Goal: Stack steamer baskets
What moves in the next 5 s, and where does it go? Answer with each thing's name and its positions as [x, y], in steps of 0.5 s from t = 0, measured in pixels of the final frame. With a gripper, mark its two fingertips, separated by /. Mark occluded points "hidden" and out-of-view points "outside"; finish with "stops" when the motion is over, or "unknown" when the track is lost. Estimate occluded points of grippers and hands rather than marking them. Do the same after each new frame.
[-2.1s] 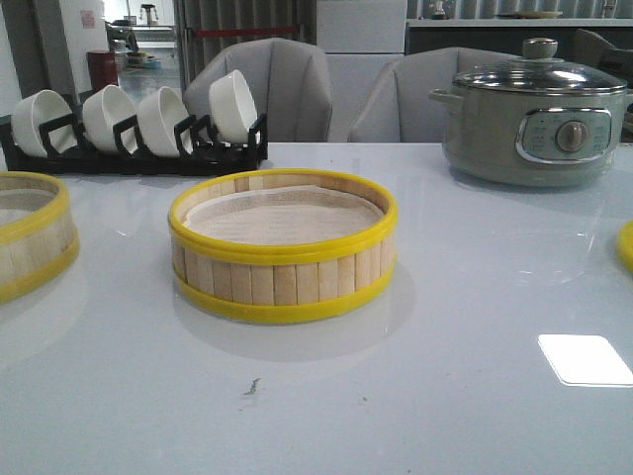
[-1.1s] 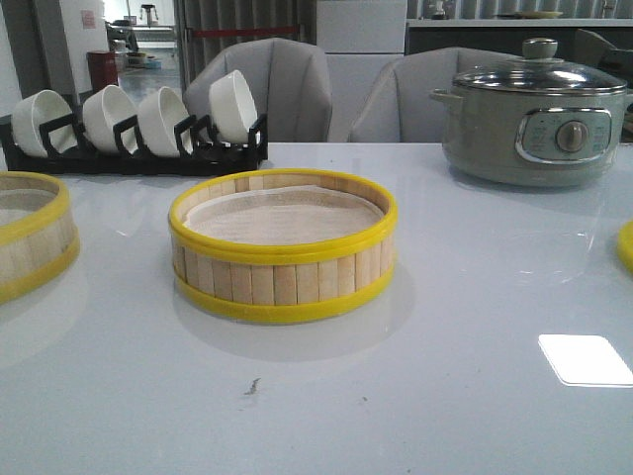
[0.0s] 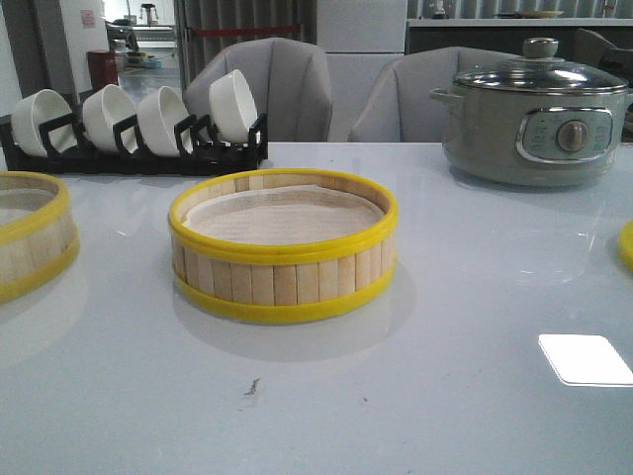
bamboo steamer basket with yellow rims: [28, 235] [28, 235] [28, 235] [28, 236] [29, 237] [54, 228] [171, 181] [248, 162] [271, 184] [277, 187] [280, 188]
robot's left gripper: outside outside outside [33, 151]/[85, 145] [76, 230]/[124, 227] [103, 234]/[115, 233] [238, 135]/[250, 133] [398, 158]/[413, 157] [413, 180]/[428, 180] [420, 189]/[435, 189] [412, 180]/[451, 179]

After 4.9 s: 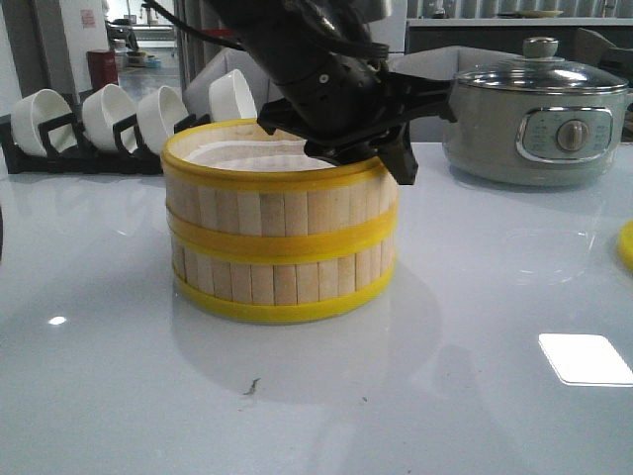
robot's left gripper: [414, 187]/[446, 186] [389, 99]/[422, 94] outside outside outside outside stops

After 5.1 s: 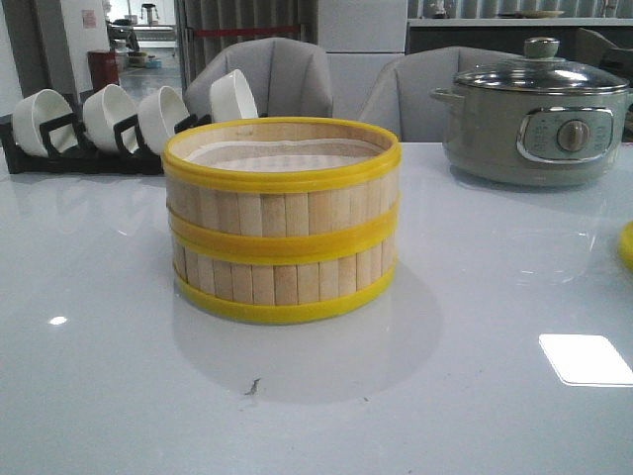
woven steamer lid with yellow rim: [626, 247] [626, 247] [626, 247] [626, 247] [626, 247] [624, 245] [580, 169] [524, 69] [362, 75] [283, 109] [277, 118]
robot's right gripper: outside outside outside outside outside outside outside outside outside [288, 26]/[312, 24] [285, 26]/[309, 24]

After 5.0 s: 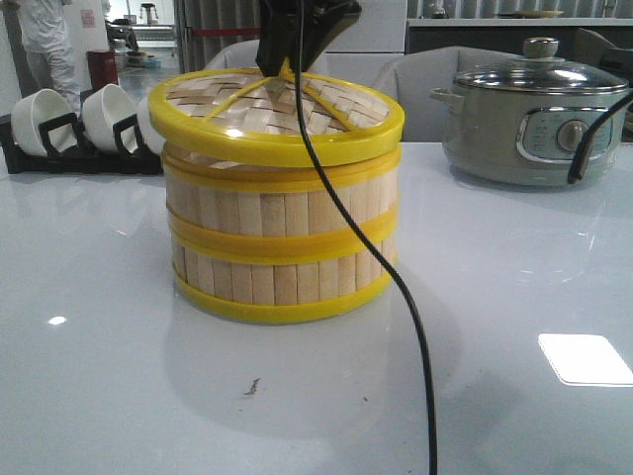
woven steamer lid with yellow rim: [276, 117] [279, 134] [281, 143] stops
robot's right gripper: [284, 28]/[308, 25] [284, 46]/[308, 43] [281, 49]/[310, 45] [282, 27]/[314, 22] outside outside outside stops

